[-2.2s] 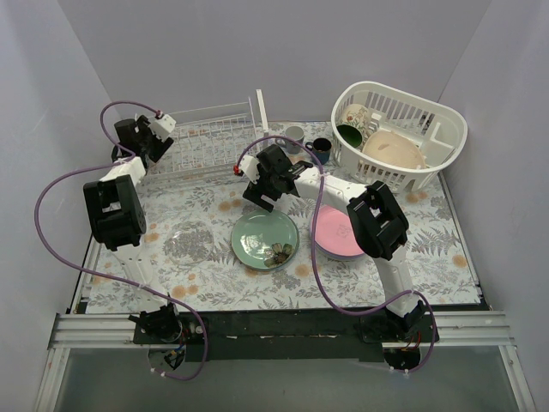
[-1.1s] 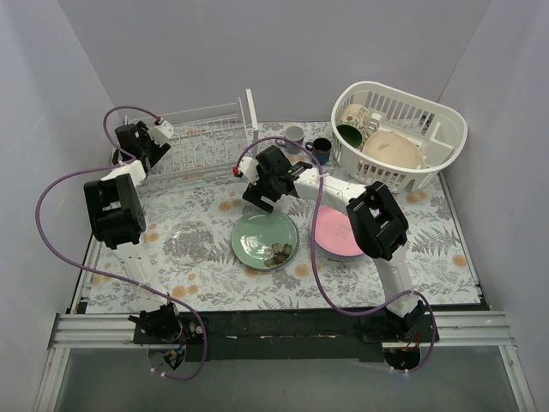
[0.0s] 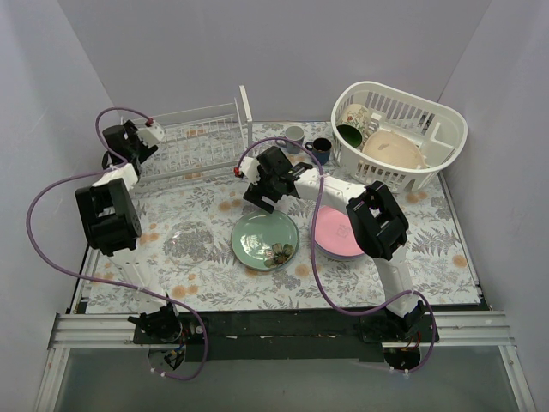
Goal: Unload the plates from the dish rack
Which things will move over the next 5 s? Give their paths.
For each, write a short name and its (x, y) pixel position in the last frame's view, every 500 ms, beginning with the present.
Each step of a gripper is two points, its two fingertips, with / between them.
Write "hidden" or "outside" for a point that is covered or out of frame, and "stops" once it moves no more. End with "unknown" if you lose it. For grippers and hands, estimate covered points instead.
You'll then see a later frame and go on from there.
robot's left gripper: (119, 136)/(135, 150) (104, 135)/(125, 147) (87, 174)/(115, 178) (94, 213)/(121, 213) (98, 223)/(122, 221) (92, 208)/(115, 208) (103, 196)/(126, 198) (102, 186)/(120, 188) (110, 188)/(116, 189) (113, 198)/(115, 198) (96, 176)/(115, 179)

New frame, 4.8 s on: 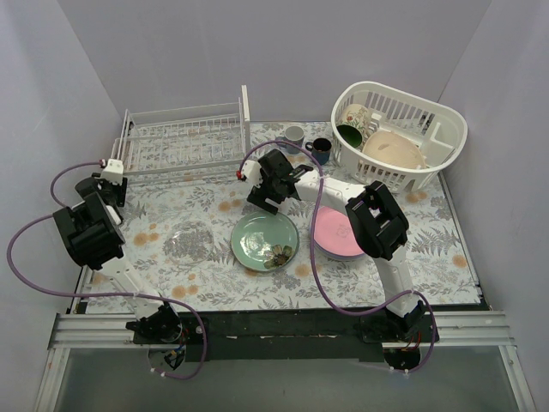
translucent brownish glass plate: hidden hidden hidden hidden hidden hidden hidden hidden hidden (143, 200) (171, 210)
robot's left gripper: (104, 187)/(119, 190) (97, 174)/(115, 177) (108, 171)/(126, 174) (107, 165)/(123, 168) (112, 166)/(117, 167) (111, 172)/(116, 173) (104, 170)/(108, 171) (97, 166)/(101, 168) (83, 183)/(88, 184) (128, 202)/(132, 203) (158, 215)/(161, 215)

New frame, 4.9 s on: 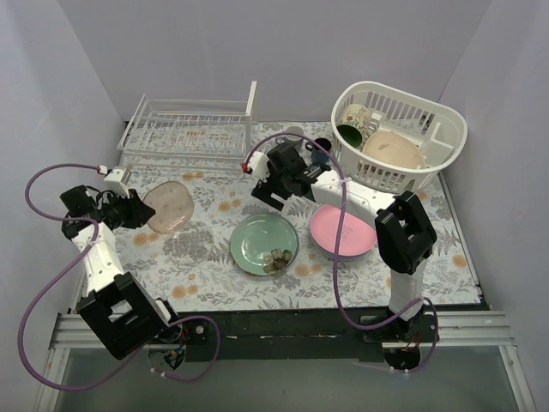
translucent brownish glass plate: (168, 207) (179, 220) (175, 218) (172, 227) (180, 236) (186, 239) (189, 241) (181, 245) (182, 245) (185, 248) (188, 250)
robot's left gripper: (152, 210)/(155, 210) (165, 225)/(168, 225) (158, 218)/(160, 217) (157, 227)/(159, 227) (167, 234)/(169, 234) (172, 236)/(174, 236) (174, 239)/(179, 240) (168, 237)/(177, 239) (168, 231)/(177, 234) (166, 236)/(176, 240) (164, 234)/(175, 237)
robot's right gripper: (272, 201)/(283, 176) (273, 205)/(285, 180) (274, 207)/(285, 182) (274, 209)/(285, 185) stops

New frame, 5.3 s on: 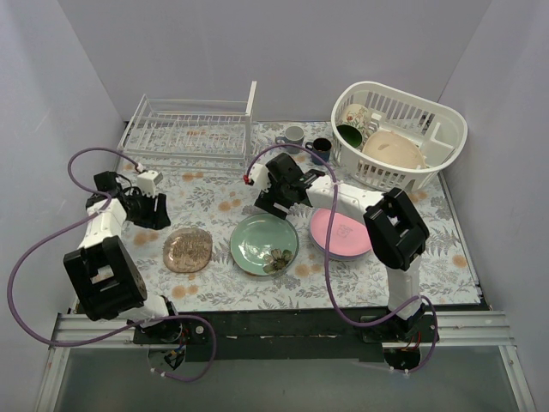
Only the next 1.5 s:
robot's left gripper: (158, 219)/(171, 222) (136, 186)/(163, 186) (124, 168)/(154, 163) (121, 161)/(152, 156)
robot's right gripper: (277, 210)/(287, 186) (289, 175)/(308, 152) (360, 129)/(392, 121) (378, 135)/(411, 130)

